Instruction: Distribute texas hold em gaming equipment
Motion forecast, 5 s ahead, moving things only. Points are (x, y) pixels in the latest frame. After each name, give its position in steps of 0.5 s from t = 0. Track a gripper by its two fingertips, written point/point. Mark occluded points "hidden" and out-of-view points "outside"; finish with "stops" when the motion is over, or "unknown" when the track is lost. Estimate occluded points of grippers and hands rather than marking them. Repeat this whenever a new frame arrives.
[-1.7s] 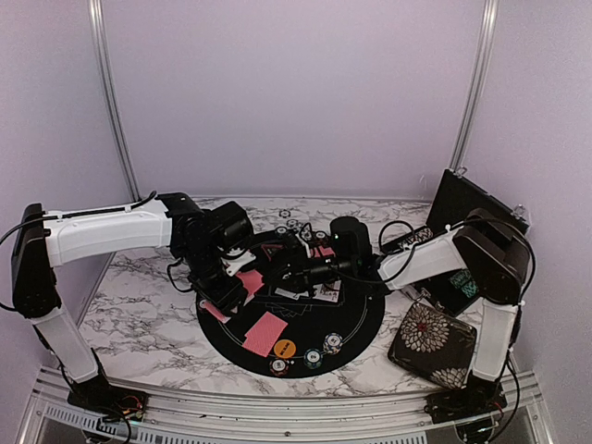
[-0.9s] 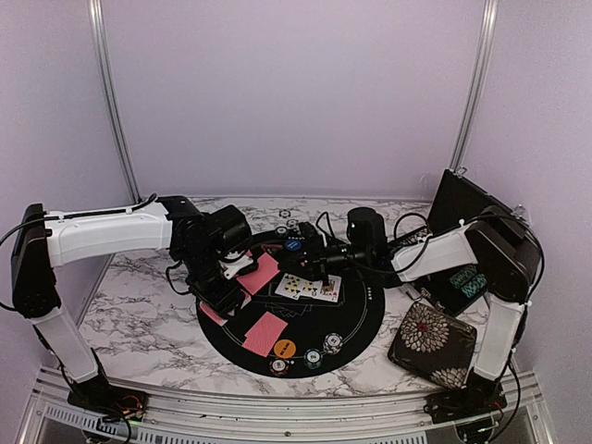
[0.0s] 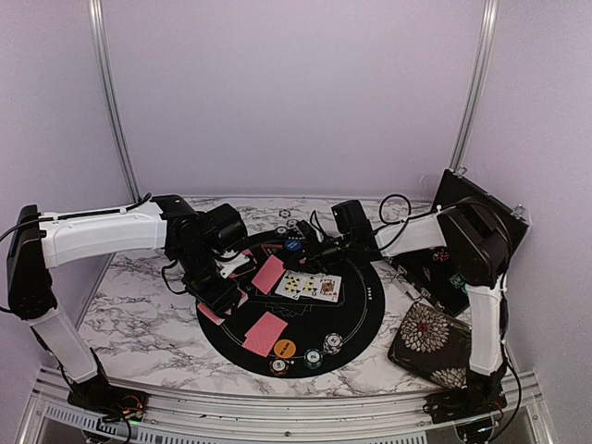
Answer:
right gripper: (282, 263)/(284, 267) (286, 272)/(288, 276) (285, 269)/(287, 274) (288, 271)/(291, 276) (299, 256)/(302, 267) (269, 266)/(276, 277) (244, 277)/(253, 287) (238, 283)/(247, 291) (233, 288)/(242, 295) stops

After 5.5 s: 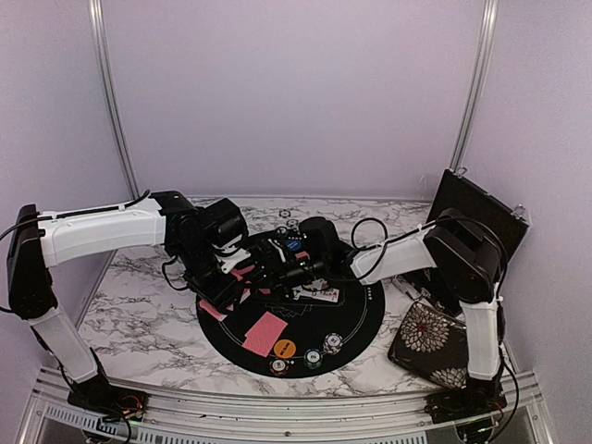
red-backed playing card: (228, 295) (234, 289) (234, 288) (233, 288) (238, 285) (247, 279) (256, 274) (258, 277) (257, 282) (257, 283) hidden
right gripper: (240, 280)/(245, 285) (243, 277)/(247, 283) (244, 276)/(248, 282) (244, 275)/(250, 282) (251, 272)/(254, 277) (260, 267)/(264, 272) (270, 262)/(273, 267) (273, 266)/(276, 271) (272, 272)/(275, 276) (271, 271)/(276, 278) (290, 257)/(297, 265)

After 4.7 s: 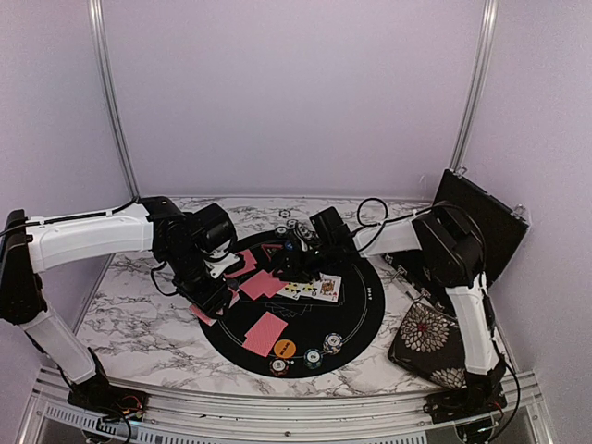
deck of red-backed cards: (215, 303) (238, 302) (264, 302) (299, 309) (311, 311) stops
left gripper: (201, 302)/(222, 316) (224, 299)/(247, 314) (250, 298)/(275, 313) (285, 303)/(310, 316) (298, 305)/(323, 318) (298, 306)/(325, 319) (299, 306)/(327, 320) (298, 301)/(333, 317) (278, 269)/(311, 278) (238, 233)/(255, 229) (200, 219)/(209, 214)
right gripper: (271, 270)/(277, 278) (300, 250)/(307, 259) (329, 234)/(339, 243) (362, 227)/(372, 241) (374, 227)/(385, 241) (376, 229)/(387, 243) (378, 230)/(389, 244) (379, 230)/(390, 245) (389, 220)/(399, 236) (401, 208)/(409, 226) (406, 199)/(412, 219)

